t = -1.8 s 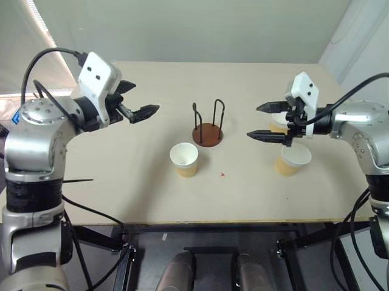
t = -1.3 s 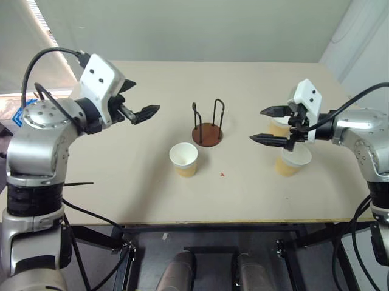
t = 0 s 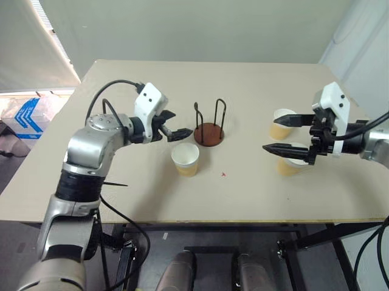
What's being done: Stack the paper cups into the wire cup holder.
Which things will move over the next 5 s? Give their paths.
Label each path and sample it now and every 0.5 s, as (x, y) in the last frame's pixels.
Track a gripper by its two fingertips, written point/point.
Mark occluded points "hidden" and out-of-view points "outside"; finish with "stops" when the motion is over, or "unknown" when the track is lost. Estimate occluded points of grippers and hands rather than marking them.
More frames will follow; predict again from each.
wire cup holder with wooden base: (210, 126) (210, 126) (210, 126) (212, 125) (218, 124) (236, 134) (249, 166) (249, 166) (247, 165) stops
left gripper: (176, 115)/(193, 131) (186, 114)/(203, 128) (195, 117)/(211, 132) (206, 120)/(215, 128) (219, 121)/(222, 122) (238, 129)/(241, 131) (251, 160)/(253, 163) (245, 144)/(250, 177) (232, 122)/(242, 154) (220, 103)/(233, 127) (210, 101)/(225, 126)
right gripper: (273, 121)/(262, 147) (279, 122)/(266, 147) (281, 121)/(268, 147) (285, 124)/(270, 150) (293, 127)/(277, 153) (313, 129)/(297, 158) (323, 129)/(309, 162) (314, 128)/(300, 161) (308, 114)/(294, 146) (301, 100)/(288, 131) (286, 102)/(277, 129)

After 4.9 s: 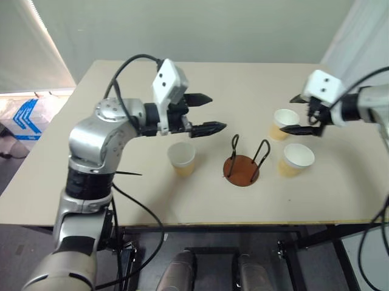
yellow and white paper cup: (284, 125) (284, 125) (283, 125) (279, 122) (267, 107) (256, 130) (249, 148) (247, 155) stops
yellow and white paper cup: (181, 158) (181, 158) (181, 158) (181, 158) (181, 158) (181, 158) (181, 158) (180, 155) (179, 150) (177, 145) (197, 116)
left gripper: (213, 100)/(227, 125) (202, 104)/(217, 129) (196, 104)/(211, 129) (189, 107)/(203, 133) (182, 119)/(192, 144) (183, 120)/(193, 145) (180, 123)/(188, 150) (179, 132)/(184, 155) (180, 143)/(184, 156) (181, 155)/(184, 158) (200, 128)/(203, 131)
right gripper: (289, 101)/(279, 129) (278, 109)/(271, 132) (281, 121)/(277, 137) (277, 122)/(274, 128) (269, 110)/(264, 120) (259, 134)/(256, 142) (249, 134)/(249, 148) (251, 129)/(251, 149) (260, 128)/(258, 148) (269, 127)/(266, 147) (276, 137)/(272, 158)

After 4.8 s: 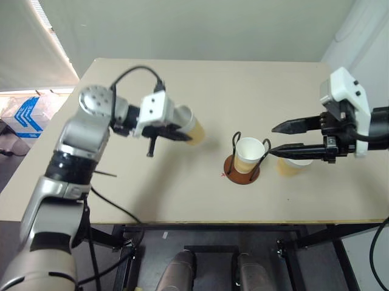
yellow and white paper cup: (187, 125) (213, 104) (241, 109) (251, 122) (256, 137) (258, 143) (255, 150) (254, 152) (253, 152) (247, 150) (247, 150)
yellow and white paper cup: (295, 159) (295, 159) (301, 162) (301, 162) (301, 162) (301, 162) (301, 162) (301, 162) (300, 161) (295, 159) (300, 127)
left gripper: (189, 135)/(193, 139) (216, 116)/(219, 120) (241, 122)/(246, 126) (248, 135)/(252, 139) (253, 147)/(254, 154) (256, 141)/(255, 153) (262, 108)/(251, 135) (212, 94)/(213, 124) (176, 98)/(185, 126) (173, 98)/(184, 126) (170, 107)/(179, 133)
right gripper: (272, 130)/(268, 151) (282, 148)/(277, 169) (283, 156)/(278, 177) (285, 156)/(280, 177) (294, 151)/(288, 172) (322, 136)/(313, 157) (312, 139)/(304, 161) (299, 145)/(293, 174) (298, 151)/(294, 176) (294, 161)/(292, 172) (306, 133)/(300, 141)

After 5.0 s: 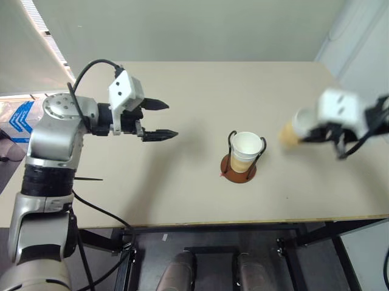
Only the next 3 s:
yellow and white paper cup: (300, 127) (262, 124) (252, 139) (249, 146) stops
left gripper: (170, 107)/(179, 133) (174, 111)/(181, 138) (171, 109)/(179, 136) (158, 105)/(172, 129) (134, 99)/(159, 114) (132, 100)/(158, 115) (130, 102)/(156, 118)
right gripper: (306, 133)/(300, 141) (270, 128)/(263, 139) (260, 129)/(258, 144) (278, 97)/(269, 118) (297, 109)/(280, 121) (291, 113)/(275, 125) (289, 112)/(273, 123)

